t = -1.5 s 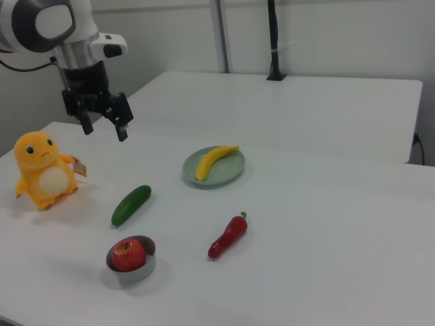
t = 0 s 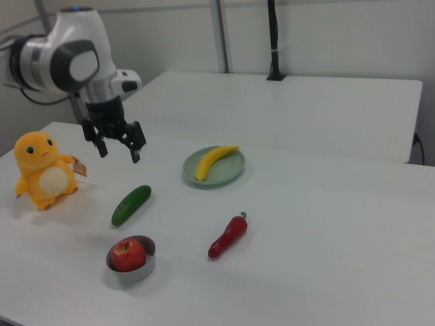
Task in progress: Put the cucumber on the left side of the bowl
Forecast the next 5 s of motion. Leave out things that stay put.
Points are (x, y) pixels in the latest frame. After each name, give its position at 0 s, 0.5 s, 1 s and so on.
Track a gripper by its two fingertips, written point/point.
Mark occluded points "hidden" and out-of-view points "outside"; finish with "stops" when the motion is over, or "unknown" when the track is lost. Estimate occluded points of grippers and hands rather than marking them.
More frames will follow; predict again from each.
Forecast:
green cucumber: (131, 205) (131, 205) (131, 205) (131, 205) (127, 197) (118, 184) (107, 178) (85, 199) (91, 226) (99, 238) (103, 244)
gripper: (138, 161)/(109, 156) (144, 185)/(117, 180) (144, 206)/(118, 201) (143, 208)/(120, 203) (138, 209)/(125, 206) (136, 201)/(123, 198) (114, 176)/(99, 173) (92, 203)/(78, 200) (98, 231)/(84, 227) (106, 243)/(92, 240) (111, 248)/(97, 246)

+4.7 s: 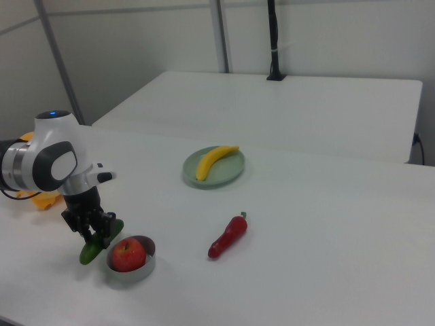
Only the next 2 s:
gripper: (109, 245)/(95, 243) (112, 248)/(97, 246) (117, 247)/(93, 244) (118, 247)/(90, 243) (116, 215)/(88, 211)

